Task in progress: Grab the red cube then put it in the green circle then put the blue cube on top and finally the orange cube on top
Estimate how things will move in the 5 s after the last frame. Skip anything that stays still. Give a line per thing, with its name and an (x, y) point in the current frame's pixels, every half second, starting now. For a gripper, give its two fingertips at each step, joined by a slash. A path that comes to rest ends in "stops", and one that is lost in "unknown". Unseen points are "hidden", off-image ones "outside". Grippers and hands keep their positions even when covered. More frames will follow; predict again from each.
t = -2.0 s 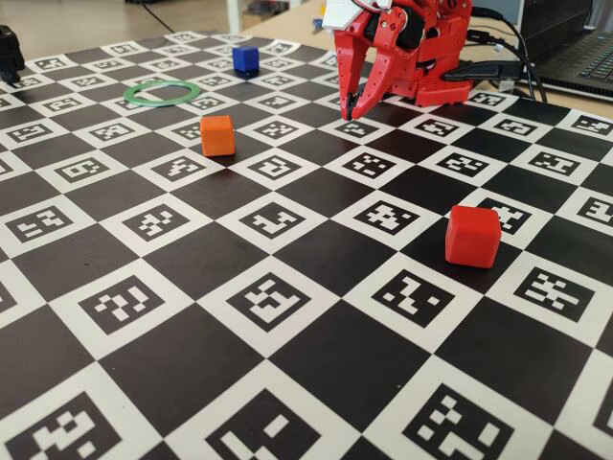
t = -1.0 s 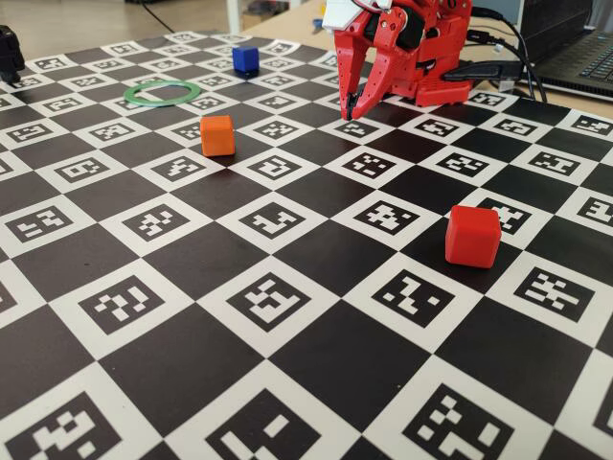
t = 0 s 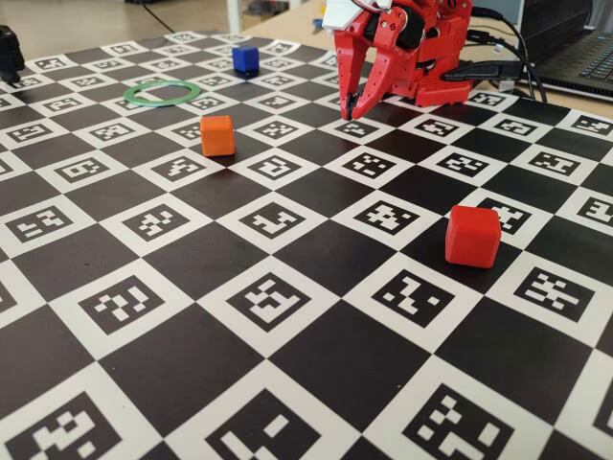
red robot gripper: (354, 118)/(347, 119) (354, 118)/(347, 119) (354, 118)/(347, 119) (359, 108)/(350, 109) (365, 93)/(355, 95) outside outside (532, 42)/(511, 41) (515, 155)/(502, 117) (510, 211)/(499, 166) (484, 270)/(480, 220)

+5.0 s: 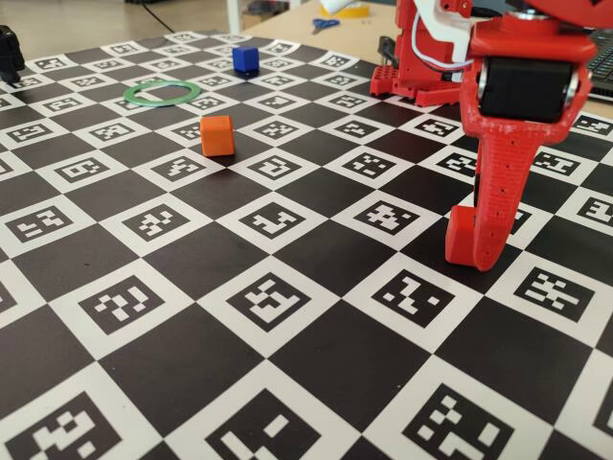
red cube: (472, 237) (472, 237) (473, 237) (474, 228) (442, 166) (393, 94) hidden hidden (165, 26) (165, 41) (164, 64)
red robot gripper: (484, 270)/(480, 220) (476, 278)/(474, 230) (475, 276)/(473, 236) (481, 257)/(476, 228) (447, 194)/(443, 168) (397, 119)/(395, 97) outside outside (149, 34)/(178, 28) (149, 50)/(178, 43) (148, 73)/(178, 66)

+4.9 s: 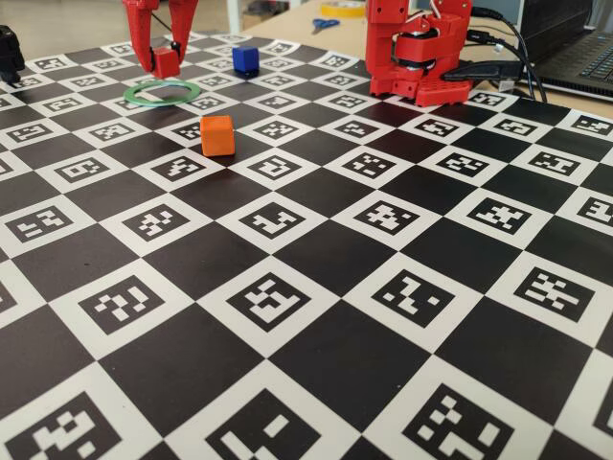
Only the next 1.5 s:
red cube: (165, 62) (163, 72) (161, 81) (160, 81)
red robot gripper: (148, 71)/(178, 64) (146, 81)/(177, 73) (142, 89)/(177, 81) (130, 92)/(178, 85)

